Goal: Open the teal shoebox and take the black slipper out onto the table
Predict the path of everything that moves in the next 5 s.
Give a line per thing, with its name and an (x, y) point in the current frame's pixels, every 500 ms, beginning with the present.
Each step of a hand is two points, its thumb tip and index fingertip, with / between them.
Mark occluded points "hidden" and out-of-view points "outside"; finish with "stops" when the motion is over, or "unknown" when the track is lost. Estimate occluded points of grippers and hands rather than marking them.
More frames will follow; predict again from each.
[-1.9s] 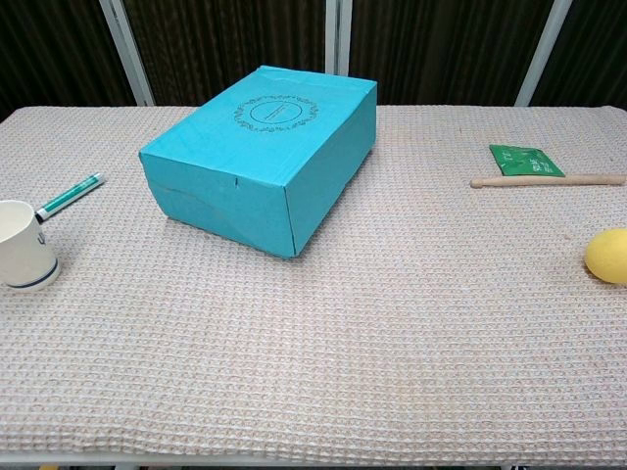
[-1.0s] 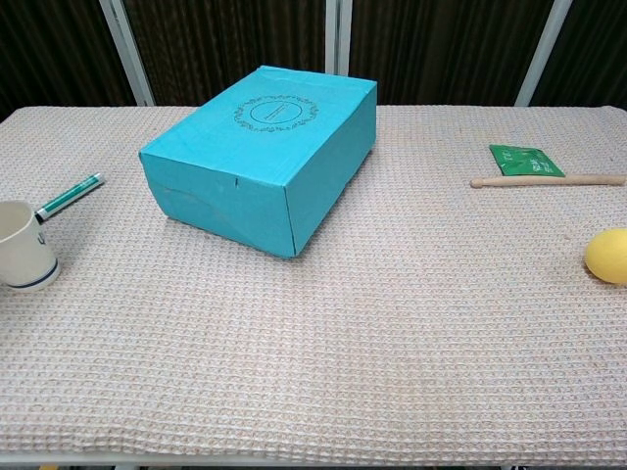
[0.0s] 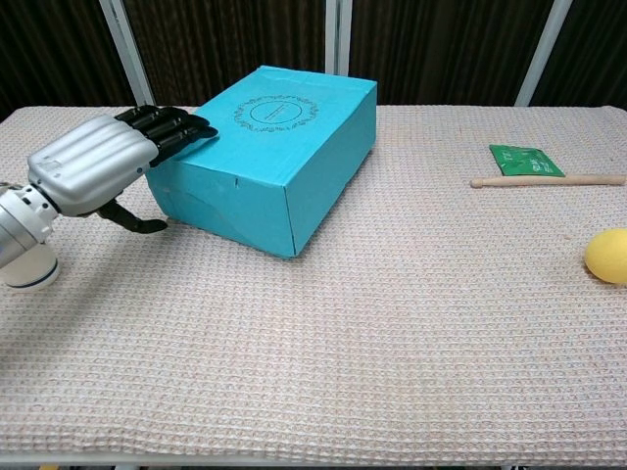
teal shoebox: (263, 158) (263, 158) (261, 157) (254, 148) (250, 143) (253, 118) (244, 121) (235, 121) (230, 122) (242, 147) (245, 153)
black slipper: hidden hidden hidden hidden hidden (263, 142) (286, 144) (286, 148) (274, 154) (269, 155) (266, 155)
left robot hand: (166, 225)/(216, 132) (187, 226)/(235, 132) (190, 202)/(229, 136) (180, 170)/(206, 115) (167, 157)/(184, 105) (171, 132)/(162, 101) (111, 73)/(144, 105) (75, 42)/(118, 97) (63, 30)/(93, 95) outside (169, 92)/(174, 22)

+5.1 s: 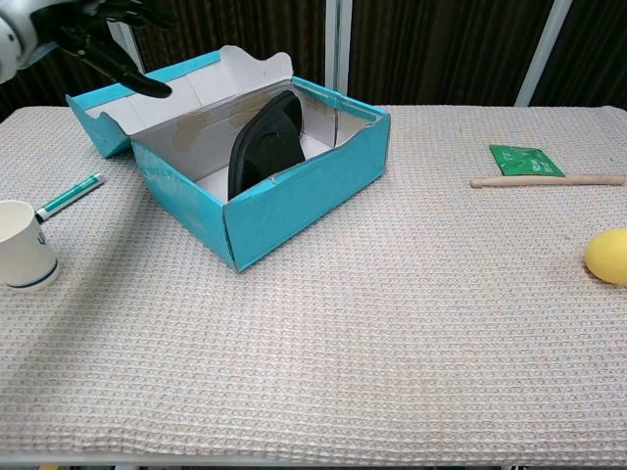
teal shoebox: (245, 153) (245, 153) (245, 153) (245, 153) (245, 153) (245, 153) (245, 153) (247, 152) (255, 147) (266, 145) (266, 145)
black slipper: (265, 155) (265, 155) (265, 155) (265, 155) (259, 154) (254, 151) (252, 149) (251, 141) (252, 114) (285, 91) (346, 127)
left robot hand: (169, 92)/(174, 22) (247, 132)/(254, 61) (279, 142)/(300, 49) (274, 145)/(319, 54) (260, 154)/(312, 93) (243, 157)/(299, 109) (232, 157)/(294, 118) (221, 137)/(285, 101) (207, 104)/(270, 63) (223, 90)/(291, 30) (276, 124)/(355, 54)

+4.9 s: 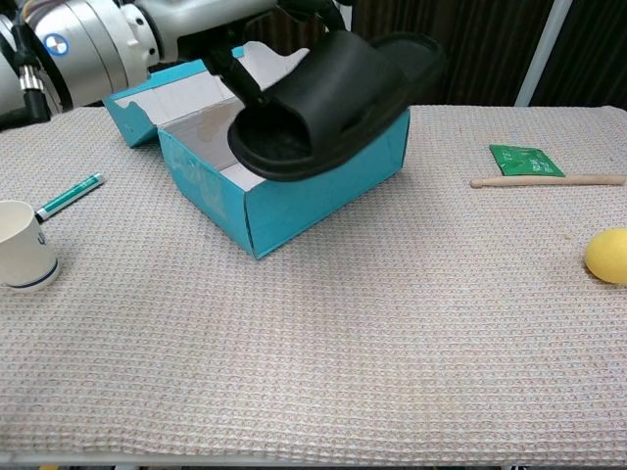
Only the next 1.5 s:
black slipper: (335, 106) (390, 211) (381, 278) (381, 278)
left robot hand: (263, 103)/(339, 31) (332, 207)/(420, 143) (315, 176)/(358, 60) outside

